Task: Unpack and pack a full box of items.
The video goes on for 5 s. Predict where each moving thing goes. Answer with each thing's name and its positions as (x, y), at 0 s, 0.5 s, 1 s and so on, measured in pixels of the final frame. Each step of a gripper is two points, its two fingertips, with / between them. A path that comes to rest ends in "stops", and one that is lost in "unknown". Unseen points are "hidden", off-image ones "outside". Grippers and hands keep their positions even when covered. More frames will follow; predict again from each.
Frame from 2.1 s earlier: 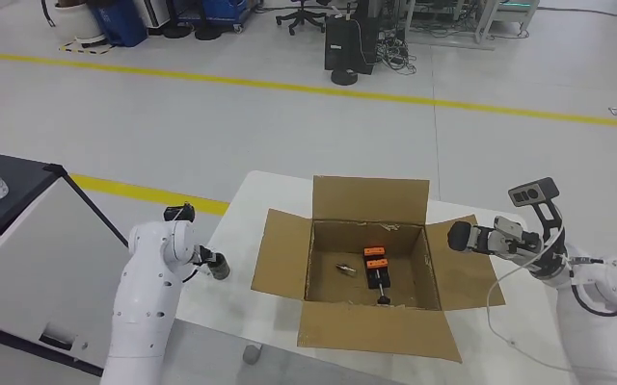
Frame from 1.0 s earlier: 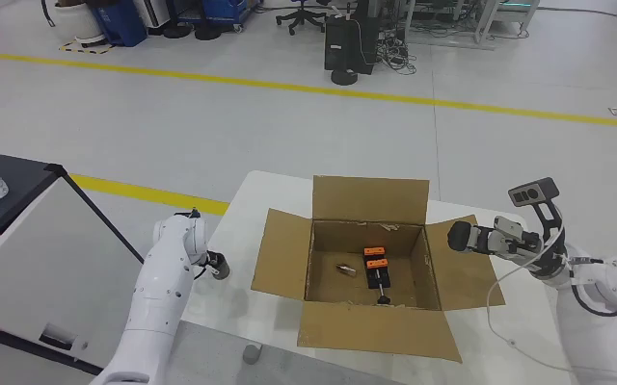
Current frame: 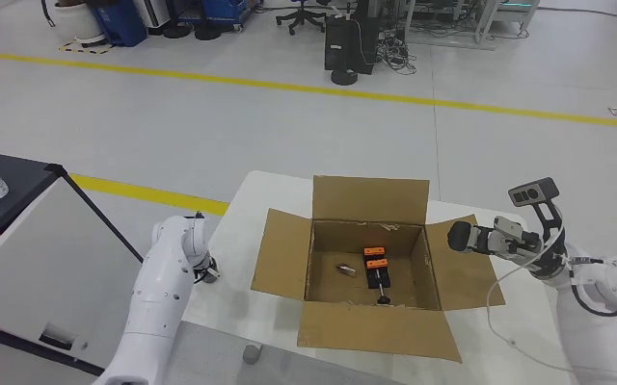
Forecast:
dark metal cylinder: (207, 269) (204, 238) (208, 230) (213, 229) (245, 233) (281, 246) (291, 254) (291, 254) (318, 256) (344, 258) (365, 260)
left gripper: (208, 263)/(214, 276) (206, 232)/(205, 243) (209, 224)/(206, 235) (213, 224)/(210, 236) (244, 228)/(241, 240) (279, 240)/(275, 253) (290, 247)/(284, 261) (290, 247)/(284, 261) (318, 248)/(310, 260) (345, 249)/(336, 259) (368, 250)/(357, 259)

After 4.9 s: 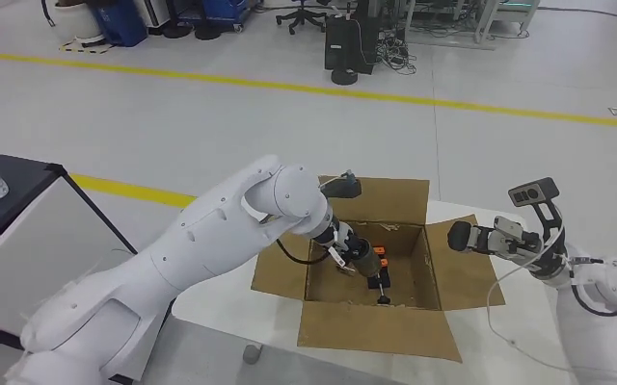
dark metal cylinder: (365, 260) (365, 260) (360, 258) (348, 253) (343, 257) (334, 264) (327, 272) stops
left gripper: (367, 249)/(357, 259) (368, 252)/(358, 262) (365, 252)/(355, 262) (353, 248)/(343, 257) (346, 251)/(340, 261) (336, 257)/(335, 268) (336, 252)/(339, 264) (358, 222)/(358, 238) (382, 218)/(371, 228) (385, 235)/(364, 238) (354, 222)/(328, 236)

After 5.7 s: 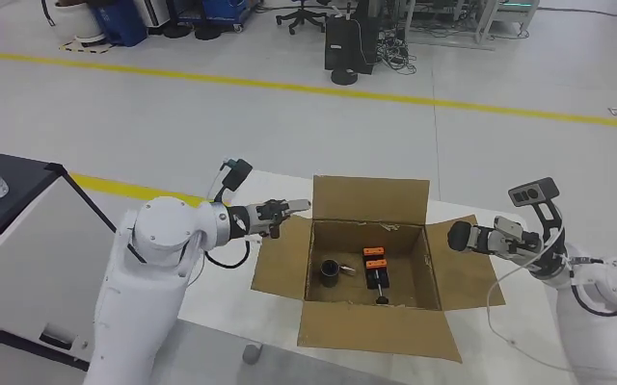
dark metal cylinder: (329, 273) (329, 273) (329, 273) (330, 274) (336, 277) (342, 280) hidden hidden hidden hidden hidden
cardboard box: (373, 268) (373, 268) (373, 268) (375, 267) (387, 267) (398, 269) stops
left gripper: (310, 204)/(277, 234) (297, 211)/(263, 242) (272, 212)/(247, 249) (266, 228)/(241, 265) (297, 237)/(270, 274) (336, 241)/(309, 275) (360, 249)/(329, 280) (375, 252)/(340, 280) (376, 249)/(339, 274) (377, 246)/(338, 268) (342, 219)/(313, 248)
right gripper: (455, 228)/(451, 243) (455, 228)/(451, 243) (455, 228)/(451, 243) (455, 228)/(451, 243) (455, 228)/(451, 243) (470, 222)/(460, 239) (546, 194)/(503, 221) (593, 179)/(532, 213) (595, 185)/(537, 222) (597, 191)/(543, 230) (549, 208)/(512, 245)

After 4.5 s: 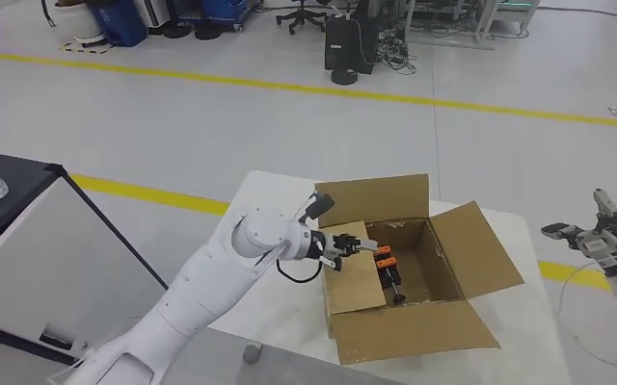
cardboard box: (398, 269) (398, 269) (398, 269) (394, 269) (391, 269) (391, 269) (391, 269) (391, 269) (391, 269) (390, 266) (389, 259)
left gripper: (377, 246)/(338, 268) (342, 219)/(313, 248) (301, 202)/(286, 236) (291, 199)/(280, 235) (291, 199)/(280, 235) (295, 209)/(282, 243) (309, 259)/(289, 285) (313, 301)/(282, 330) (338, 315)/(303, 346) (351, 306)/(319, 341) (356, 282)/(333, 323)
right gripper: (597, 191)/(543, 230) (549, 208)/(512, 245) (516, 208)/(484, 240) (476, 206)/(451, 239) (455, 206)/(435, 241) (478, 207)/(449, 239) (560, 218)/(502, 243) (551, 224)/(496, 245) (556, 216)/(501, 238) (550, 217)/(503, 242) (538, 225)/(501, 252)

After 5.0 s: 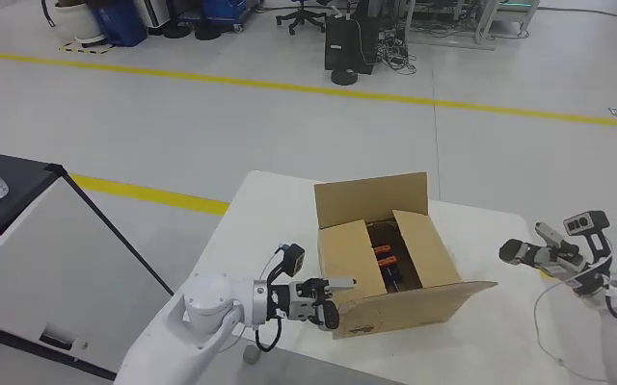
cardboard box: (389, 259) (389, 255) (387, 250) stops
left gripper: (356, 282)/(333, 323) (355, 260)/(338, 304) (335, 243)/(324, 289) (318, 243)/(306, 288) (321, 272)/(302, 318) (342, 285)/(324, 334) (350, 262)/(340, 314) (350, 240)/(340, 288) (350, 218)/(341, 262) (349, 219)/(334, 259) (349, 221)/(331, 258)
right gripper: (538, 225)/(501, 252) (552, 237)/(496, 262) (549, 237)/(487, 255) (559, 244)/(486, 257) (587, 251)/(502, 261) (600, 246)/(513, 256) (590, 245)/(510, 256) (573, 248)/(499, 259) (557, 251)/(489, 262) (548, 198)/(492, 223) (537, 169)/(490, 203)

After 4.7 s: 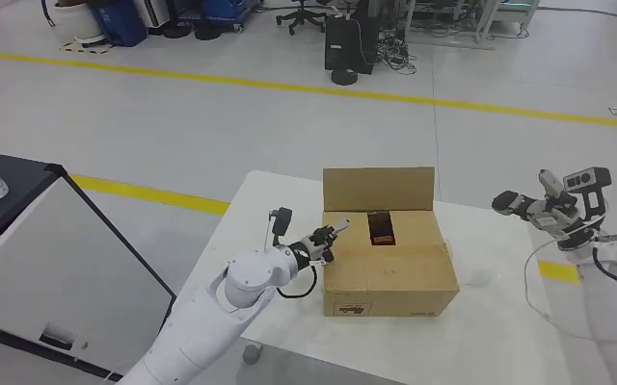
cardboard box: (386, 246) (386, 246) (386, 246) (386, 246) (386, 246) (386, 246) (386, 248) (388, 263) stops
left gripper: (349, 221)/(332, 259) (350, 221)/(331, 257) (350, 220)/(331, 256) (350, 220)/(331, 256) (350, 220)/(331, 256) (350, 220)/(331, 256) (350, 220)/(331, 256) (350, 220)/(331, 256) (344, 217)/(325, 253) (337, 213)/(319, 251) (331, 210)/(313, 248)
right gripper: (543, 171)/(494, 204) (533, 168)/(488, 203) (521, 154)/(479, 194) (504, 134)/(466, 180) (487, 129)/(456, 176) (463, 136)/(441, 183) (444, 157)/(431, 203) (444, 174)/(437, 208) (458, 171)/(441, 209) (471, 168)/(445, 209) (484, 166)/(449, 210)

